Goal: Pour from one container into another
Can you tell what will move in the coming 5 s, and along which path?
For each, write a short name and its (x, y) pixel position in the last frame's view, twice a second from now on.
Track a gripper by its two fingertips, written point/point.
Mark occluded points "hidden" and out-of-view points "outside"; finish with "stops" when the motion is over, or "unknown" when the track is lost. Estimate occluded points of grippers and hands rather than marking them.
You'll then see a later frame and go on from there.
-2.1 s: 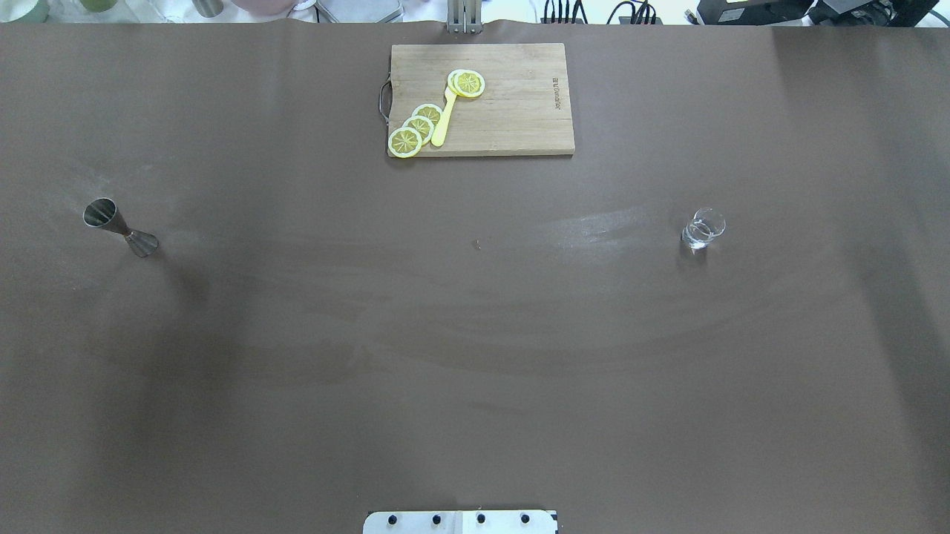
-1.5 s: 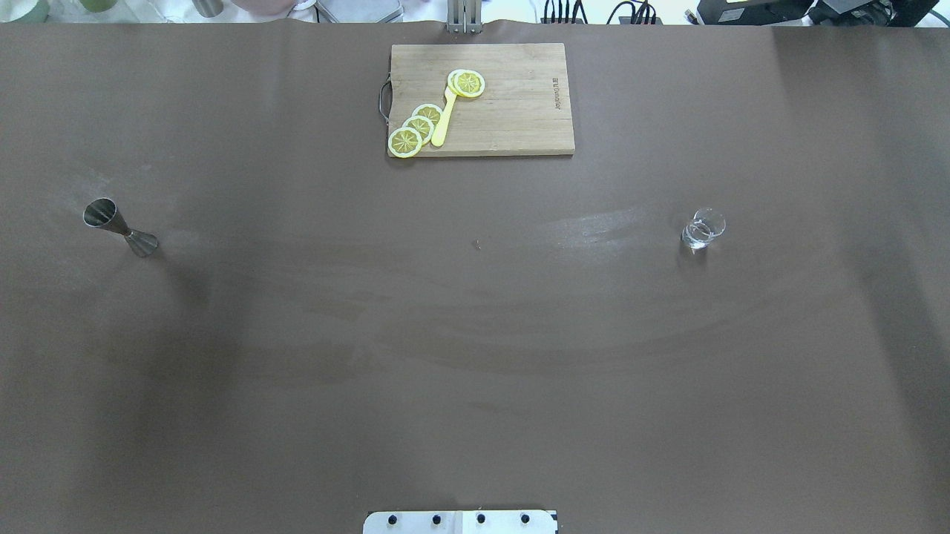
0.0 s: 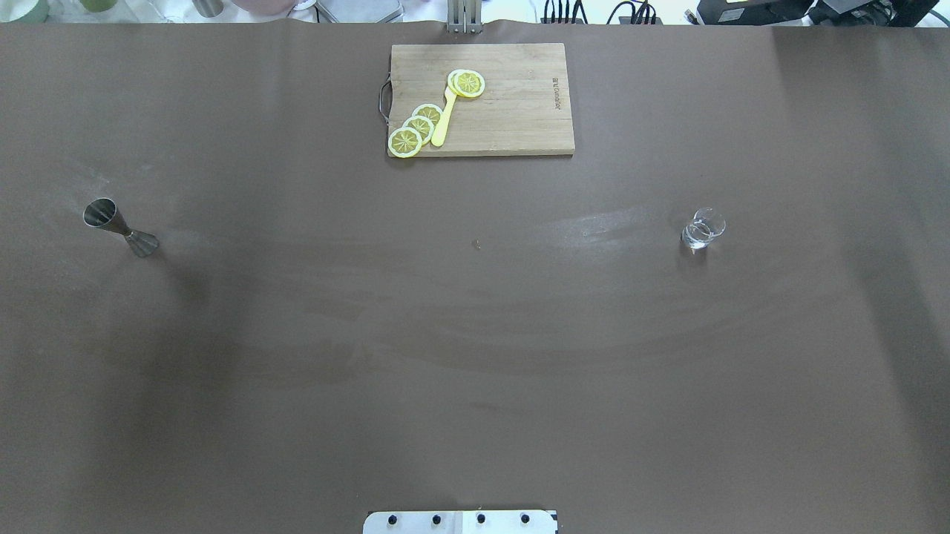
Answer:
robot's right gripper: outside outside outside outside outside outside outside outside outside (876, 149)/(924, 137) (820, 162)/(853, 138)

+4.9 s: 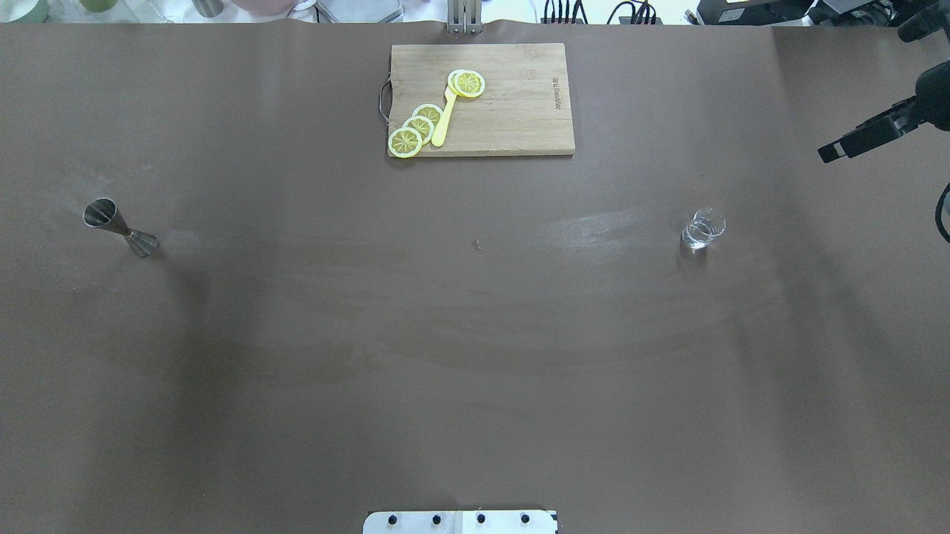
robot's left gripper: outside outside/(28, 203) (2, 201)/(54, 240) (25, 247)/(80, 274) (29, 279)/(86, 301) (35, 294)/(91, 308) (67, 285)/(125, 294) (92, 281)/(150, 285) (91, 283)/(147, 280) (89, 266)/(149, 262) (97, 230)/(156, 222)
robot's right gripper: (822, 157)/(858, 134) (816, 182)/(839, 150) (803, 222)/(814, 178) (810, 252)/(811, 200) (788, 233)/(785, 182) (752, 230)/(746, 180) (739, 244)/(730, 195) (732, 248)/(724, 200) (719, 249)/(712, 202) (710, 255)/(702, 207) (706, 255)/(699, 209)

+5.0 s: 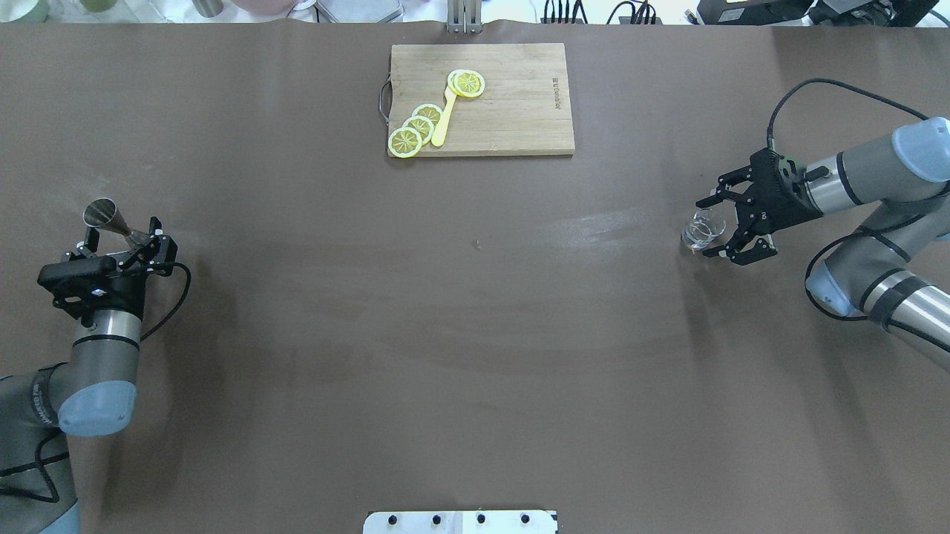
steel jigger: (120, 228) (120, 228) (120, 228) (120, 228) (120, 228) (120, 228) (120, 228) (120, 228) (120, 227) (116, 220) (154, 201)
small clear glass cup: (704, 228) (707, 225) (716, 216) (733, 181) (753, 139) (762, 107) (741, 102) (720, 96) (724, 96) (722, 101) (719, 102)
robot's left gripper: (98, 229)/(156, 221) (103, 211)/(161, 202) (105, 210)/(162, 199) (102, 209)/(152, 192) (92, 212)/(146, 196) (89, 214)/(142, 196) (87, 219)/(138, 199) (88, 221)/(140, 202) (103, 213)/(136, 201) (117, 207)/(127, 203) (155, 191)/(167, 189)
robot's right gripper: (706, 255)/(699, 210) (700, 256)/(694, 218) (708, 238)/(705, 212) (729, 206)/(727, 180) (757, 151)/(758, 124) (747, 127)/(746, 98) (713, 121)/(712, 89) (705, 125)/(705, 92) (711, 124)/(710, 91) (708, 130)/(708, 97) (705, 131)/(704, 98)

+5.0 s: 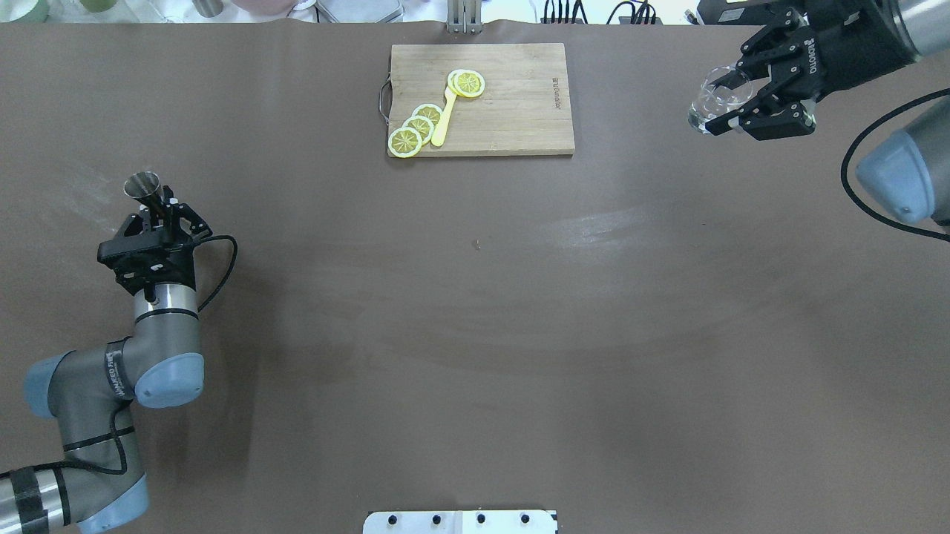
steel jigger: (156, 200) (257, 166) (357, 149) (441, 165) (488, 163) (518, 153) (530, 150) stops
small clear glass cup: (718, 102) (710, 106) (709, 110) (703, 118) (682, 116) (658, 119) (631, 128) (624, 128) (604, 108) (605, 105) (596, 114)
robot's left gripper: (158, 191)/(170, 188) (253, 158)/(266, 158) (370, 143)/(382, 147) (449, 164)/(460, 171) (488, 165)/(497, 174) (534, 153)/(544, 162) stops
robot's right gripper: (705, 131)/(704, 98) (695, 135)/(695, 101) (693, 142)/(693, 105) (688, 151)/(688, 115) (669, 149)/(670, 112) (637, 155)/(637, 117) (623, 164)/(620, 126) (620, 165)/(616, 128) (604, 146)/(599, 110) (613, 144)/(606, 109) (607, 151)/(598, 117)

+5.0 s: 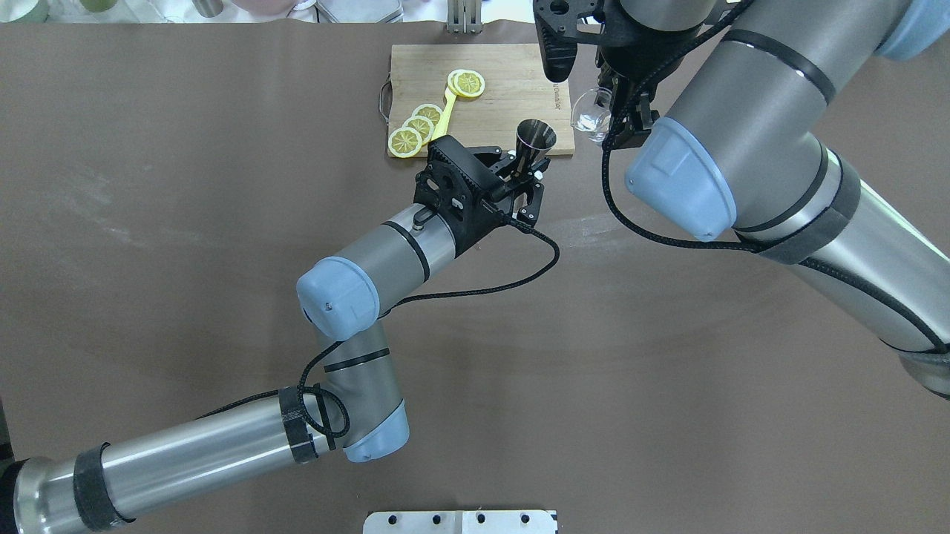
small clear glass cup: (595, 114) (584, 114) (572, 110) hidden hidden hidden hidden hidden hidden hidden hidden
robot's right gripper: (606, 151)/(598, 117) (597, 152)/(588, 118) (586, 142)/(576, 110) (587, 139)/(577, 108) (584, 155)/(573, 124) (591, 161)/(578, 131) (587, 155)/(574, 126) stops

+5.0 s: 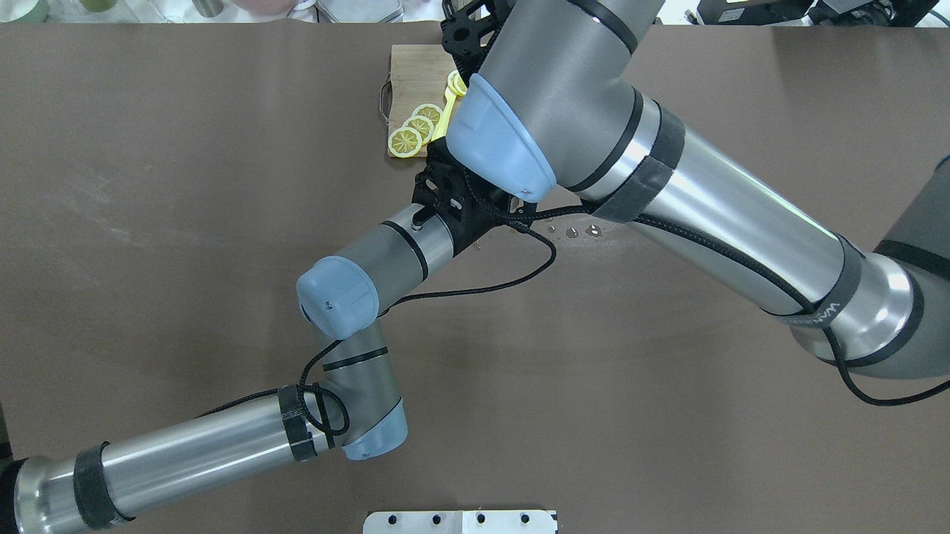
steel jigger: hidden (524, 151) (463, 135) (325, 137) (197, 153) (141, 170) (107, 169) (74, 168) (57, 173) (55, 190) (46, 215)
small clear glass cup: hidden hidden (672, 82) (693, 109) (720, 136) (756, 180) (765, 200) (772, 220) (768, 236) (754, 247) (748, 258)
robot's left gripper: (535, 152)/(545, 161) (531, 153)/(541, 162) (471, 133)/(481, 141) (341, 135)/(350, 143) (216, 149)/(225, 157) (160, 166)/(169, 174) (115, 166)/(126, 173) (79, 156)/(91, 159) (64, 156)/(78, 157) (69, 180)/(82, 179) (68, 213)/(81, 211)
robot's right gripper: (587, 148)/(571, 120) (630, 124)/(614, 93) (674, 112)/(658, 78) (693, 142)/(678, 107) (713, 167)/(701, 131) (747, 207)/(737, 172) (754, 225)/(748, 192) (766, 239)/(761, 208) (765, 254)/(759, 226) (746, 270)/(739, 242) (741, 282)/(734, 255)

